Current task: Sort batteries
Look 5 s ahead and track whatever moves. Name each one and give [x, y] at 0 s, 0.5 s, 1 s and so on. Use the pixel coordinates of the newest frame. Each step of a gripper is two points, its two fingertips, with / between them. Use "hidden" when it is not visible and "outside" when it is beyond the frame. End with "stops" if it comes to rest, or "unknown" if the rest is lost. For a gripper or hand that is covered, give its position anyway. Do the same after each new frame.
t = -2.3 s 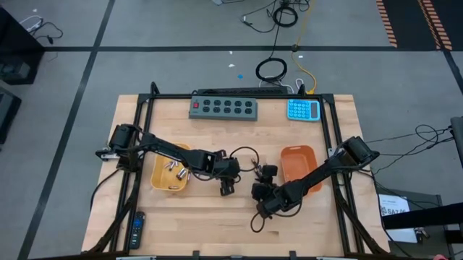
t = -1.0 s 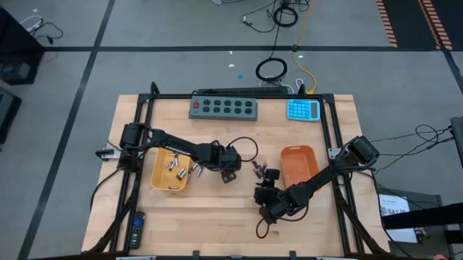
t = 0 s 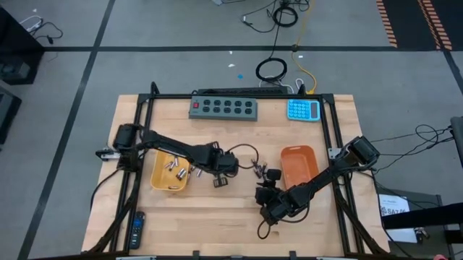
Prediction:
robot's left gripper: [221, 164]/[221, 165] [200, 160]/[201, 162] [184, 161]/[185, 163] [177, 164]/[180, 169] [191, 157]/[196, 165] [209, 169]/[212, 178] [208, 178]/[209, 188] [203, 169]/[205, 178] [198, 169]/[199, 175] [206, 171]/[206, 172] [190, 163]/[191, 165]

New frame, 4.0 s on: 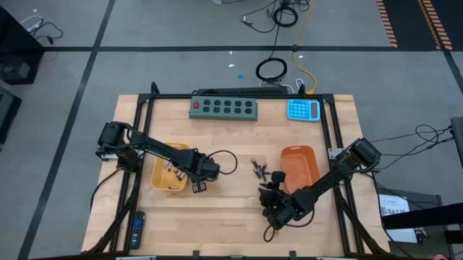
robot's left gripper: [198, 169]/[199, 175] [206, 171]/[206, 172] [190, 163]/[191, 165] [174, 168]/[176, 171] [180, 158]/[185, 166] [206, 138]/[212, 147] [213, 135]/[218, 145] [214, 138]/[219, 147] [228, 128]/[230, 137] [217, 141]/[217, 149] [213, 142]/[212, 147]
robot's right gripper: [258, 187]/[260, 184] [258, 188]/[259, 184] [252, 185]/[253, 181] [249, 185]/[250, 181] [250, 184]/[250, 180] [242, 167]/[243, 163] [244, 154]/[244, 154] [239, 151]/[239, 150] [247, 160]/[248, 156] [255, 160]/[258, 157] [252, 160]/[255, 157]

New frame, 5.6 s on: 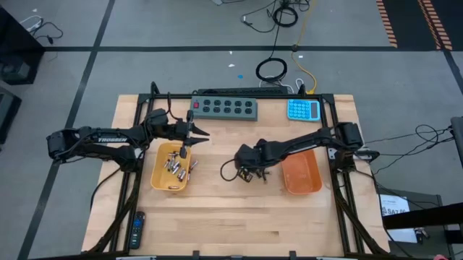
robot's left gripper: [210, 135]/[209, 140] [210, 136]/[209, 140] [210, 135]/[209, 139] [210, 134]/[210, 139] [210, 134]/[210, 139] [210, 123]/[210, 127] stops
robot's right gripper: [248, 163]/[250, 159] [252, 164]/[255, 160] [254, 163]/[256, 160] [253, 156]/[254, 155] [278, 155]/[279, 155] [296, 172]/[300, 166] [260, 160]/[261, 154] [264, 165]/[262, 159] [266, 167]/[263, 161] stops

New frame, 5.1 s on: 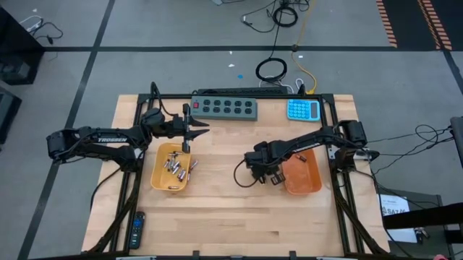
robot's left gripper: [210, 125]/[210, 130] [209, 117]/[209, 122] [207, 111]/[208, 115] [213, 127]/[213, 132] [213, 128]/[214, 133] [213, 130]/[214, 134] [214, 134]/[214, 139] stops
robot's right gripper: [267, 166]/[265, 164] [265, 158]/[264, 157] [275, 152]/[275, 151] [303, 174]/[304, 171] [296, 170]/[299, 163] [257, 167]/[259, 161] [252, 165]/[251, 159] [252, 165]/[250, 160] [252, 166]/[248, 160] [251, 165]/[250, 164] [261, 151]/[261, 151]

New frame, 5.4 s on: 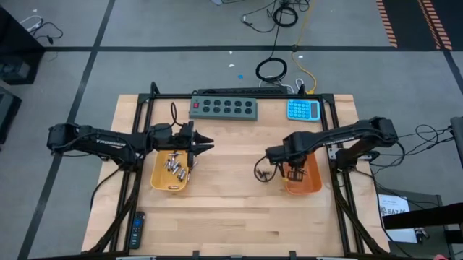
black battery: [259, 173] hidden hidden hidden hidden hidden hidden hidden hidden hidden [297, 162]
thin black battery: [265, 177] [265, 177] [265, 177] [265, 177] [272, 177] stops
robot's left gripper: [214, 141]/[214, 146] [214, 144]/[214, 148] [213, 155]/[212, 159] stops
robot's right gripper: [296, 161]/[296, 161] [295, 167]/[297, 160] [259, 172]/[261, 165] [255, 171]/[258, 165] [259, 170]/[260, 168] [254, 166]/[255, 165] [286, 165]/[286, 164] [285, 155]/[289, 147] [274, 146]/[277, 141] [274, 139]/[277, 133] [274, 140]/[275, 136]

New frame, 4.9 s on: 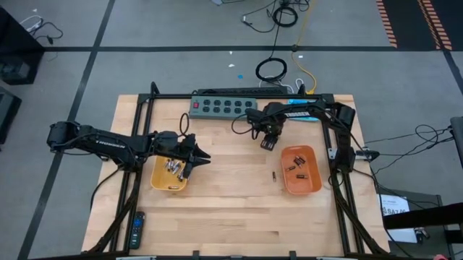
robot's left gripper: [211, 158]/[211, 162] [211, 158]/[211, 162] [211, 159]/[211, 164] [213, 155]/[213, 160] [212, 138]/[214, 142] [200, 157]/[202, 162] [196, 164]/[197, 169] [192, 163]/[193, 168] [192, 159]/[190, 167] stops
robot's right gripper: [274, 140]/[276, 135] [272, 139]/[272, 139] [267, 147]/[267, 147] [288, 165]/[289, 163] [275, 161]/[278, 155] [262, 151]/[264, 145] [262, 151]/[264, 145] [262, 151]/[264, 145] [258, 157]/[260, 151] stops

